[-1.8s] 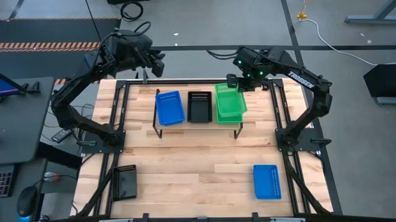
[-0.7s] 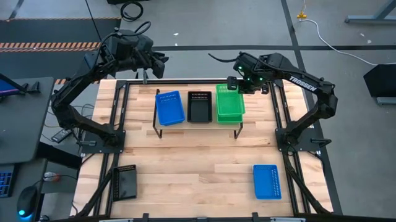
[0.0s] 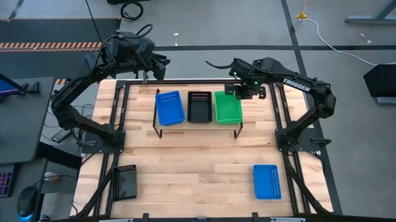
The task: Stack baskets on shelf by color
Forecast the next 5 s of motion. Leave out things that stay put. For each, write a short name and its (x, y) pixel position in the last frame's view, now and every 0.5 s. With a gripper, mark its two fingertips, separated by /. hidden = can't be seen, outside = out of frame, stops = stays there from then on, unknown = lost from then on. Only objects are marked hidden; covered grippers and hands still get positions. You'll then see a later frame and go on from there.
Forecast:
black plastic basket: (124, 183) (124, 183) (124, 183) (124, 183) (124, 183) (124, 183) (125, 182) (128, 177) (150, 146) (172, 115) (195, 103)
robot's left gripper: (167, 58)/(170, 61) (165, 68)/(168, 71) (151, 110)/(153, 114) (142, 144)/(143, 150) (125, 178)/(126, 184) (122, 198)/(123, 208) (124, 196)/(126, 204) (132, 195)/(132, 196) (143, 176)/(143, 177) (172, 135)/(172, 135) (198, 120)/(198, 120)
robot's right gripper: (237, 99)/(238, 99) (236, 96)/(241, 97) (239, 99)/(243, 97) (247, 126)/(248, 121) (248, 136)/(249, 130) (249, 142)/(250, 136) (252, 147)/(252, 141) (252, 146)/(252, 140) (251, 145)/(251, 139) stops

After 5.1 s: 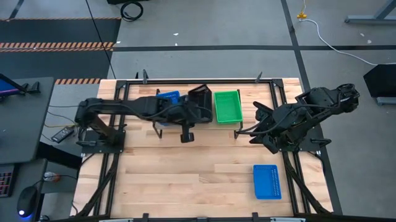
blue plastic basket: (267, 182) (267, 182) (267, 182) (267, 182) (267, 182) (267, 182) (266, 179) (245, 168) (223, 163) (213, 163) (212, 165)
robot's left gripper: (199, 121)/(199, 121) (197, 116)/(197, 117) (196, 116)/(197, 119) (205, 102)/(206, 106) (208, 106)/(209, 110) (209, 107)/(210, 111) (209, 108)/(210, 111) (205, 116)/(206, 119) (198, 132)/(197, 137) (200, 154)/(196, 162) (202, 164)/(198, 170)
robot's right gripper: (250, 143)/(251, 137) (251, 143)/(251, 136) (251, 143)/(252, 136) (265, 167)/(265, 160) (274, 202)/(274, 192) (275, 207)/(273, 196) (270, 200)/(270, 196) (254, 185)/(254, 185) (233, 175)/(233, 175) (230, 175)/(230, 174) (228, 176)/(228, 176)

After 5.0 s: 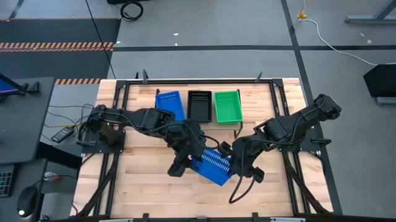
blue plastic basket: (212, 165) (211, 162) (202, 145) (189, 120) (180, 107) (175, 104) (170, 102) (168, 102) (168, 104) stops
robot's left gripper: (202, 164)/(198, 170) (200, 168)/(200, 168) (188, 155)/(188, 156) (182, 134)/(182, 134) (178, 114)/(178, 114) (176, 106)/(176, 106) (176, 106)/(176, 106) (178, 108)/(178, 108) (177, 110)/(179, 110) (176, 110)/(181, 110) (187, 98)/(192, 101)
robot's right gripper: (228, 176)/(228, 176) (223, 178)/(219, 173) (222, 167)/(215, 156) (230, 156)/(225, 144) (233, 143)/(234, 132) (240, 127)/(244, 118) (247, 119)/(250, 109) (246, 117)/(249, 108) (246, 117)/(248, 108) (247, 119)/(249, 109) (253, 116)/(256, 107)

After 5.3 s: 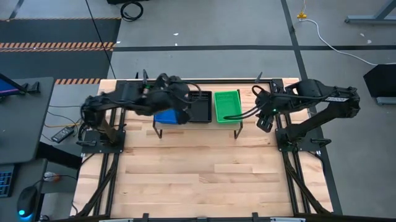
robot's left gripper: (188, 91)/(191, 96) (170, 87)/(170, 87) (171, 84)/(171, 84) (170, 93)/(170, 94) (177, 94)/(177, 94) (186, 101)/(186, 101) (163, 111)/(163, 111) (141, 119)/(141, 119) (142, 128)/(142, 128) (149, 126)/(149, 126) (155, 130)/(155, 131)
robot's right gripper: (256, 116)/(260, 108) (256, 109)/(257, 108) (260, 115)/(260, 115) (257, 124)/(257, 124) (252, 124)/(252, 124) stops

